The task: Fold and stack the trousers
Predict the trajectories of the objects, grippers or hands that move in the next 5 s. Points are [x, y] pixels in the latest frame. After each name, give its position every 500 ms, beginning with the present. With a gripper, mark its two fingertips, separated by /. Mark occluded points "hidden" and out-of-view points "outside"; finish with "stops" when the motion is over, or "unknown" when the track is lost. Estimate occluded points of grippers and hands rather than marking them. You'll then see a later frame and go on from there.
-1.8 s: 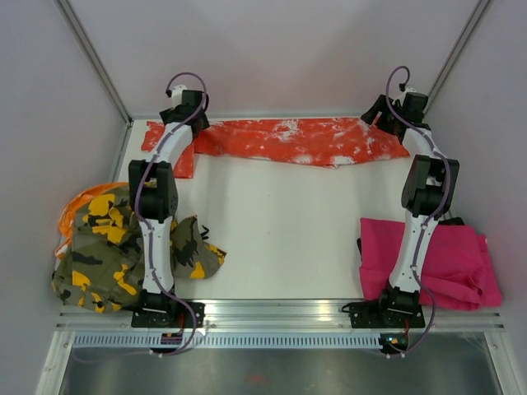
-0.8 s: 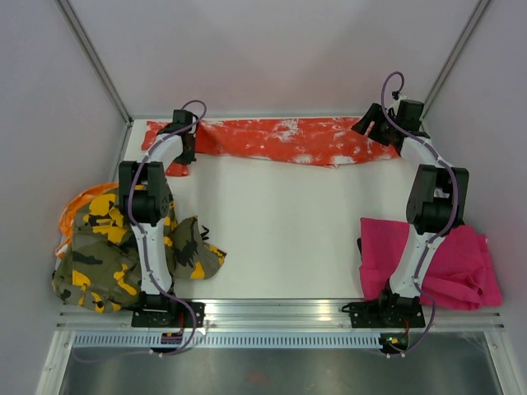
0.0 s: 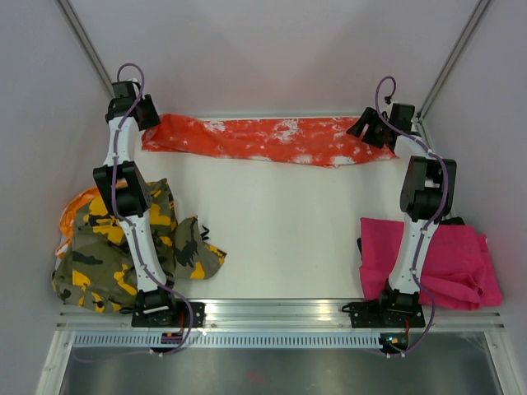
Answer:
red and white tie-dye trousers: [278, 140] [278, 140] [278, 140] [271, 138] [267, 137] [267, 137] [268, 138] [269, 139] [275, 144] [282, 151] [282, 151]
robot's left gripper: [147, 126]/[160, 122] [130, 127]/[152, 117] [135, 126]/[154, 119] [141, 117]/[141, 117] [131, 117]/[137, 112] [142, 114]/[163, 105] [201, 127]/[201, 127] [190, 144]/[190, 144] [186, 164]/[186, 164] [197, 137]/[197, 137] [201, 140]/[201, 140]
robot's right gripper: [348, 132]/[362, 139] [344, 131]/[358, 138] [340, 133]/[354, 139] [336, 133]/[351, 139] [324, 127]/[340, 131] [338, 138]/[343, 139] [351, 145]/[351, 145] [353, 147]/[353, 147] [359, 158]/[359, 158] [363, 167]/[363, 167] [362, 167]/[362, 167]

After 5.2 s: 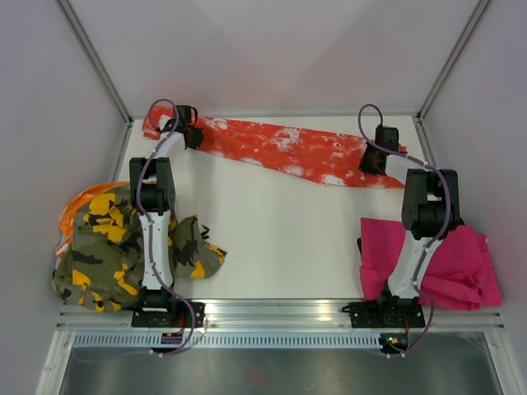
red and white tie-dye trousers: [282, 151] [278, 160] [275, 169] stops
robot's left gripper: [203, 140]/[203, 140] [195, 162]/[195, 162] [188, 187]/[188, 187] [200, 142]/[221, 137] [235, 144]/[247, 154] [244, 159]/[252, 169] [247, 163]/[247, 163] [246, 152]/[246, 152] [243, 146]/[243, 146] stops
robot's right gripper: [362, 169]/[362, 169] [372, 171]/[372, 171] [373, 167]/[373, 167] [290, 140]/[303, 125] [287, 168]/[296, 155] [295, 150]/[305, 136] [304, 154]/[314, 141] [315, 163]/[327, 154] [314, 151]/[325, 141] [322, 153]/[329, 145] [325, 148]/[326, 147]

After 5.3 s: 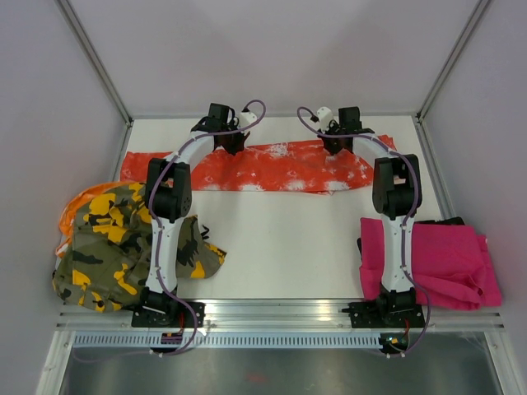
red and white tie-dye trousers: [273, 166] [273, 165] [273, 164] [273, 165] [276, 166] [285, 169] [297, 171] [303, 172] [301, 169] [302, 164] [318, 163]
robot's left gripper: [243, 149]/[243, 149] [241, 148]/[241, 148] [233, 136]/[243, 144] [191, 129]/[212, 123] [153, 158]/[170, 147] [135, 163]/[154, 152] [151, 165]/[171, 160] [166, 166]/[175, 166] [172, 165]/[172, 165] [174, 115]/[174, 115] [222, 111]/[222, 111]
robot's right gripper: [326, 147]/[326, 147] [329, 134]/[329, 134] [323, 138]/[334, 130] [342, 111]/[361, 110] [359, 168]/[367, 170] [389, 172]/[394, 175] [404, 178]/[409, 181] [405, 180]/[410, 183] [403, 181]/[406, 183] [389, 165]/[410, 177] [297, 165]/[309, 166]

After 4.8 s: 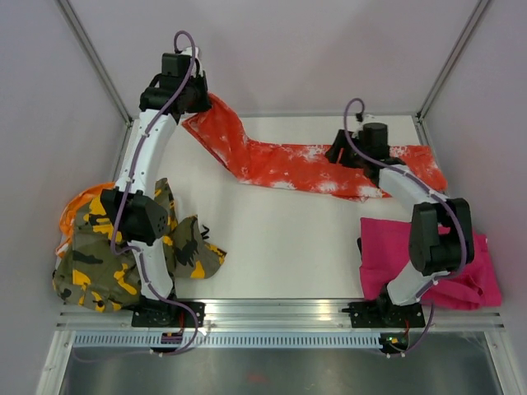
red and white tie-dye trousers: [313, 163] [328, 163] [308, 160] [287, 158] [307, 164] [319, 167] stops
robot's left gripper: [210, 105]/[210, 105] [240, 106]/[240, 106] [192, 104]/[192, 104] [177, 99]/[177, 99] [258, 108]/[258, 108] [321, 150]/[321, 150] [308, 152]/[332, 147] [233, 128]/[239, 127] [253, 172]/[253, 172] [239, 162]/[251, 158] [226, 155]/[243, 152]
robot's right gripper: [327, 155]/[343, 157] [272, 173]/[278, 175] [241, 170]/[246, 171] [219, 170]/[224, 170] [328, 122]/[339, 126] [365, 147]/[379, 154] [360, 150]/[375, 156] [325, 163]/[331, 164] [327, 180]/[328, 180] [322, 159]/[338, 161] [324, 165]/[339, 167]

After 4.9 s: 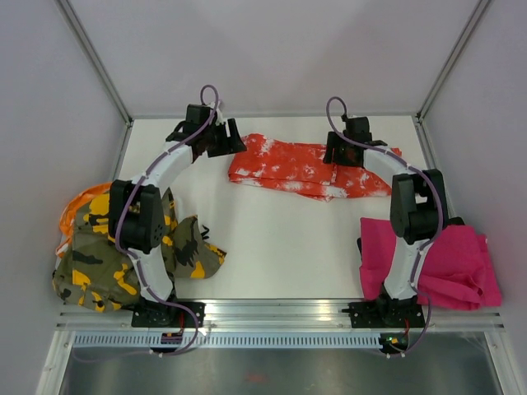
red and white tie-dye trousers: [317, 168] [316, 167] [305, 160] [303, 161] [305, 162] [309, 160] [307, 161] [305, 161] [305, 162] [306, 163] [308, 165]
robot's left gripper: [229, 152]/[245, 149] [216, 164]/[233, 160] [188, 167]/[203, 157] [175, 166]/[188, 155] [184, 164]/[196, 155] [224, 175]/[234, 173] [261, 165]/[261, 165] [268, 148]/[268, 148] [219, 158]/[219, 158] [210, 160]/[210, 160] [209, 170]/[209, 170]
robot's right gripper: [324, 160]/[341, 162] [328, 165]/[328, 165] [248, 99]/[248, 99] [236, 121]/[236, 121] [270, 125]/[270, 125] [260, 80]/[260, 80] [250, 96]/[250, 96] [243, 96]/[243, 96] [243, 114]/[243, 114] [246, 122]/[246, 122] [255, 135]/[255, 135]

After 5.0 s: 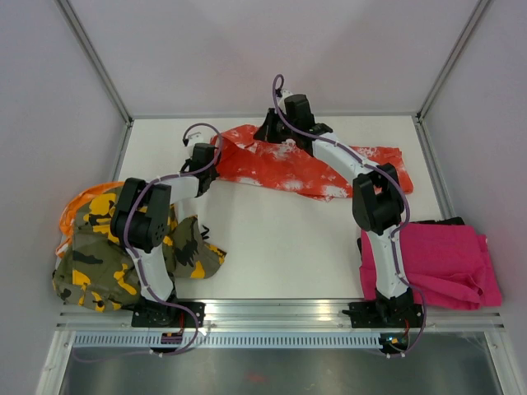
robot's left gripper: [208, 171]/[208, 171] [221, 181]/[221, 181] [214, 162]/[214, 162] [223, 155]/[223, 155] [226, 151]/[226, 151] [227, 151]/[227, 151] [227, 152]/[227, 152] [226, 153]/[226, 153] [215, 151]/[226, 147] [210, 160]/[227, 152] [222, 160]/[222, 160]
robot's right gripper: [255, 137]/[255, 137] [264, 160]/[264, 160] [287, 158]/[287, 158] [286, 167]/[288, 166] [286, 149]/[303, 151] [279, 155]/[295, 159] [285, 158]/[293, 161] [286, 148]/[286, 148] [281, 158]/[296, 160] [286, 140]/[288, 140] [285, 171]/[285, 171]

